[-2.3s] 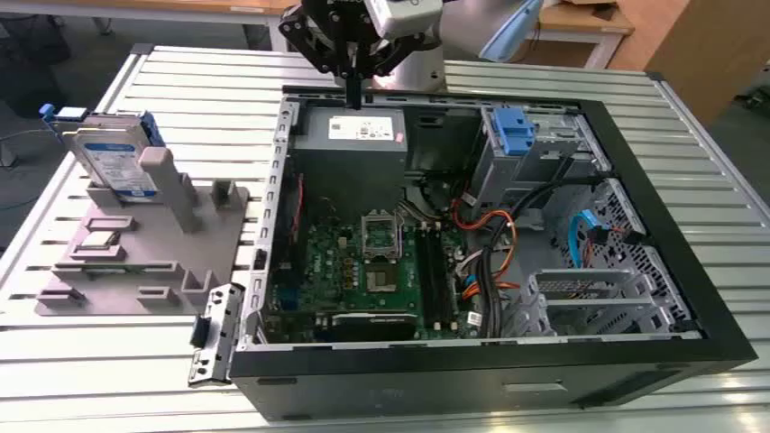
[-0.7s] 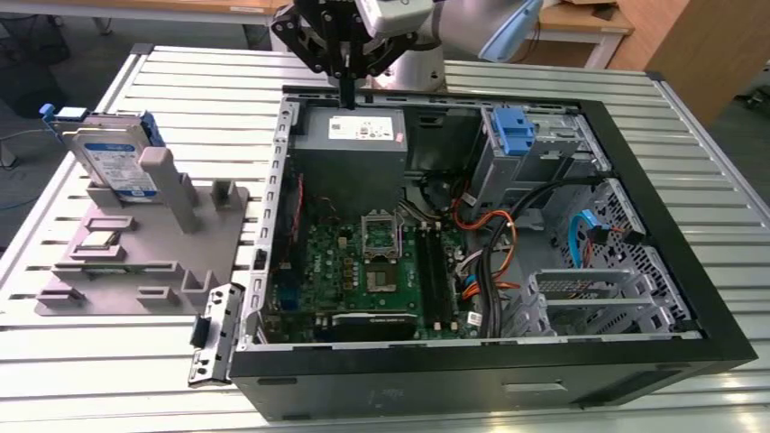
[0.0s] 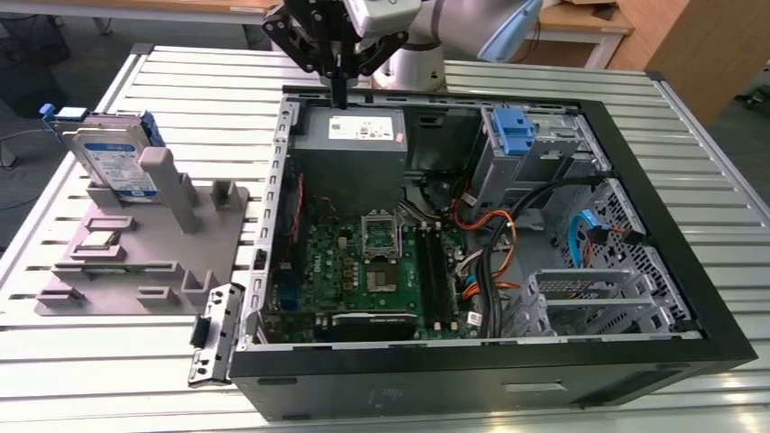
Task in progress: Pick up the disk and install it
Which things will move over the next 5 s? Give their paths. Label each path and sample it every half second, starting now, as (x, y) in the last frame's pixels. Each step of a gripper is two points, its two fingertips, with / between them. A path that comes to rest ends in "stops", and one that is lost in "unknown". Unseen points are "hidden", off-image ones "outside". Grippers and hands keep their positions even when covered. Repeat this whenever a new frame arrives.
black two-finger gripper: (336, 108)/(343, 108) (330, 107)/(337, 107) (325, 107)/(333, 107) (324, 107)/(331, 107) (322, 107)/(329, 107) (320, 107)/(327, 107) (313, 107)/(321, 107) (310, 107)/(317, 107) stops

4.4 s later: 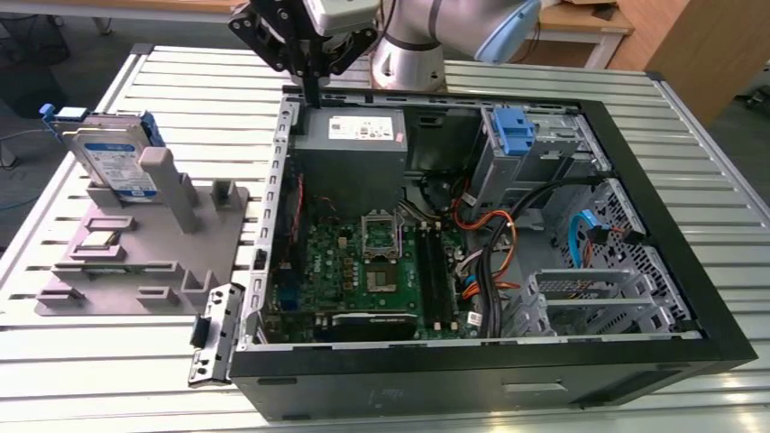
black two-finger gripper: (309, 107)/(316, 107) (306, 106)/(313, 106) (300, 106)/(307, 106) (294, 106)/(301, 106) (288, 106)/(295, 106) (282, 106)/(289, 106) (275, 106)/(283, 106) (269, 105)/(276, 105) (262, 105)/(269, 105) (255, 105)/(262, 105) (247, 105)/(254, 105)

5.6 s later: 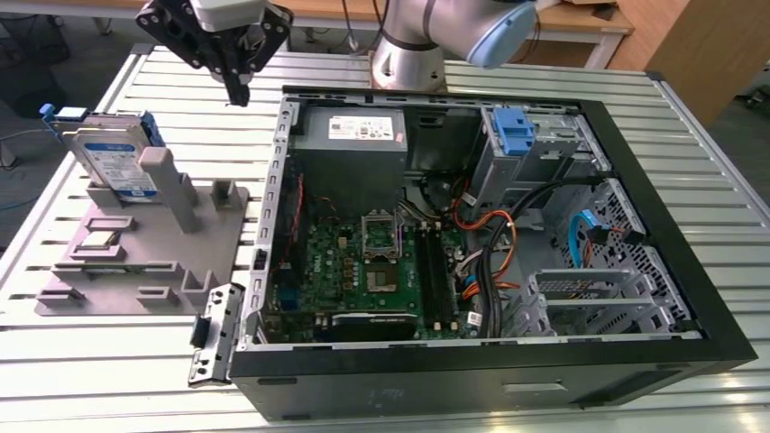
black two-finger gripper: (236, 105)/(244, 105) (229, 105)/(237, 105) (225, 105)/(233, 105) (224, 105)/(232, 105) (224, 105)/(232, 105) (219, 104)/(228, 104) (212, 103)/(221, 103) (202, 103)/(210, 103) (191, 103)/(200, 103) (177, 103)/(185, 103) (161, 103)/(170, 103)

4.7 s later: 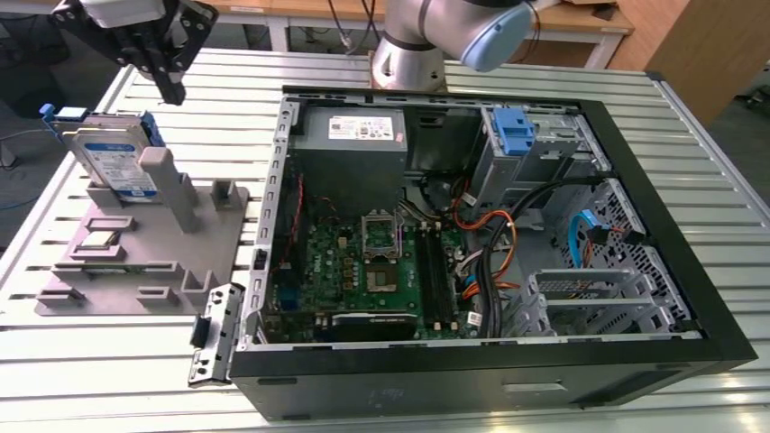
black two-finger gripper: (171, 103)/(179, 103) (155, 103)/(163, 103) (142, 104)/(151, 104) (134, 104)/(143, 104) (126, 104)/(134, 104) (118, 104)/(126, 104) (109, 105)/(118, 105) (109, 107)/(118, 107) (109, 110)/(117, 110) stops

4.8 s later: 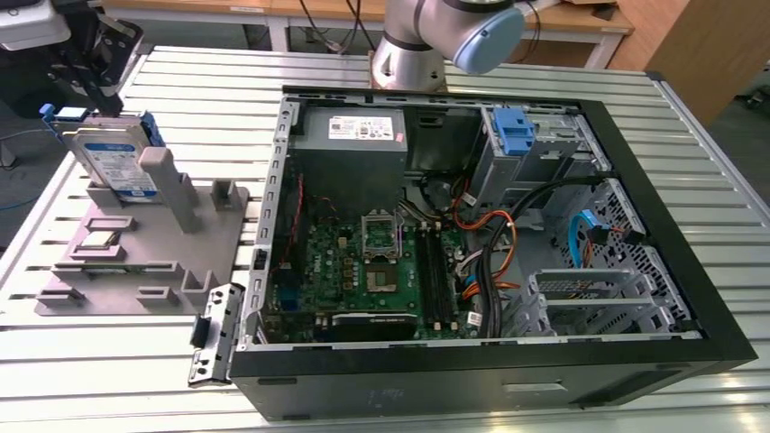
black two-finger gripper: (108, 114)/(117, 114) (106, 113)/(115, 113) (104, 112)/(112, 112) (102, 112)/(110, 112) (101, 113)/(110, 113) (99, 113)/(107, 113) (96, 113)/(104, 113) stops

